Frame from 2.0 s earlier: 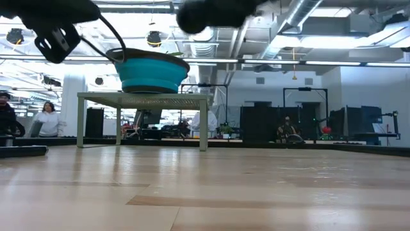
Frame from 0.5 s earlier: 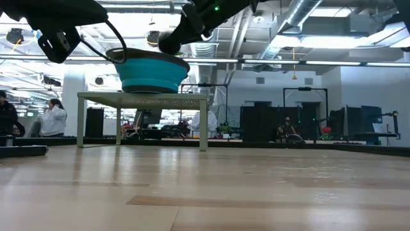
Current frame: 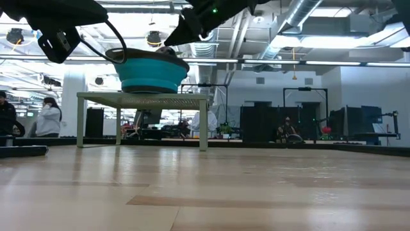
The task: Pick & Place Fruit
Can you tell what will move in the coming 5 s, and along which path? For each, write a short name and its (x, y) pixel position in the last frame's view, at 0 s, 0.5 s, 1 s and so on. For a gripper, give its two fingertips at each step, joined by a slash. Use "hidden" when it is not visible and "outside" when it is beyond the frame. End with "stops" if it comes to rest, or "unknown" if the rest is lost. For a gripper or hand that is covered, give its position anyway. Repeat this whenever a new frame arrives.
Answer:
dark avocado: (165, 56) (166, 56) (166, 56) (166, 56) (147, 55) (128, 55) (124, 55) stops
teal colander: (149, 71) (149, 71) (149, 71) (149, 71) (144, 72) (140, 73) stops
robot's left gripper: (106, 17)/(106, 15) (106, 16)/(106, 14) (108, 17)/(108, 15) (169, 23)/(169, 22) outside (111, 7)/(111, 7) (104, 22)/(104, 22) outside outside outside outside
robot's right gripper: (165, 43)/(171, 43) (194, 11)/(196, 17) (293, 36)/(287, 43) outside/(353, 7) outside outside outside outside outside outside/(347, 4) outside/(335, 1)

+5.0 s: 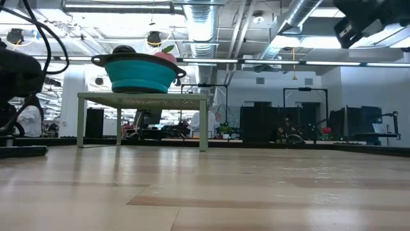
long black utensil: (20, 151) (27, 151) (65, 142) (154, 96) (154, 103) (147, 103) (144, 108) (152, 133) (174, 139) (205, 97) (213, 80)
robot's left gripper: outside outside (76, 150)/(83, 144) (182, 94)/(189, 85) (182, 101)/(189, 92) (177, 98)/(182, 89) (178, 97)/(183, 88) (180, 102)/(192, 82) outside outside outside
robot's right gripper: outside/(335, 1) outside outside outside/(329, 13) (265, 34)/(237, 50) (227, 67)/(198, 87) (218, 72)/(210, 80) (234, 97)/(224, 104) (263, 123)/(254, 127) (239, 60)/(242, 64) (223, 81)/(229, 84)

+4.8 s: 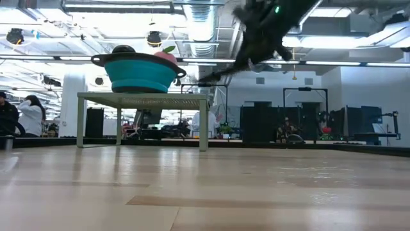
dark avocado: (124, 55) (124, 55) (124, 55) (124, 55) (124, 55) (124, 55) (121, 55) (116, 55) stops
long black utensil: (224, 73) (202, 88) (201, 91) (201, 92) (201, 92) (200, 92) (197, 92) (191, 91) stops
robot's right gripper: (234, 63)/(239, 66) (200, 86)/(205, 89) (193, 87)/(204, 92) (206, 70)/(216, 75) (205, 83)/(212, 86) (198, 77)/(207, 81) (193, 92)/(201, 96) (186, 83)/(193, 87) (190, 67)/(192, 69) (190, 85)/(190, 85) (184, 77)/(184, 77)

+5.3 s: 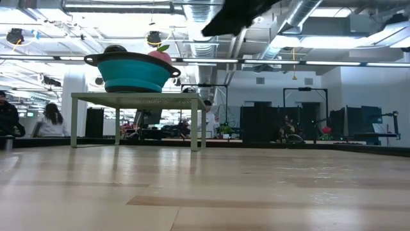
dark avocado: (115, 55) (115, 55) (115, 55) (115, 55) (116, 55) (117, 55) (118, 55) (120, 54) (123, 54) stops
robot's left gripper: outside outside outside outside (97, 8)/(97, 7) (93, 16)/(92, 16) (98, 40)/(98, 40) (99, 48)/(99, 47) (101, 59)/(100, 59) stops
robot's right gripper: (197, 38)/(197, 38) outside (342, 1)/(342, 1) (334, 25)/(334, 25) (333, 28)/(333, 28) (333, 29)/(333, 29) (333, 31)/(333, 31) (333, 32)/(333, 32) (334, 31)/(334, 31) (338, 45)/(338, 45) (333, 52)/(333, 52)

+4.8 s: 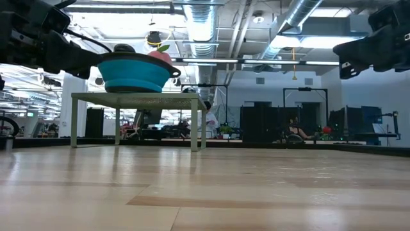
dark avocado: (124, 54) (123, 54) (122, 54) (119, 54) (116, 55) stops
robot's left gripper: (101, 60)/(101, 60) (102, 59)/(101, 59) (100, 46)/(100, 45) (104, 49)/(104, 49) stops

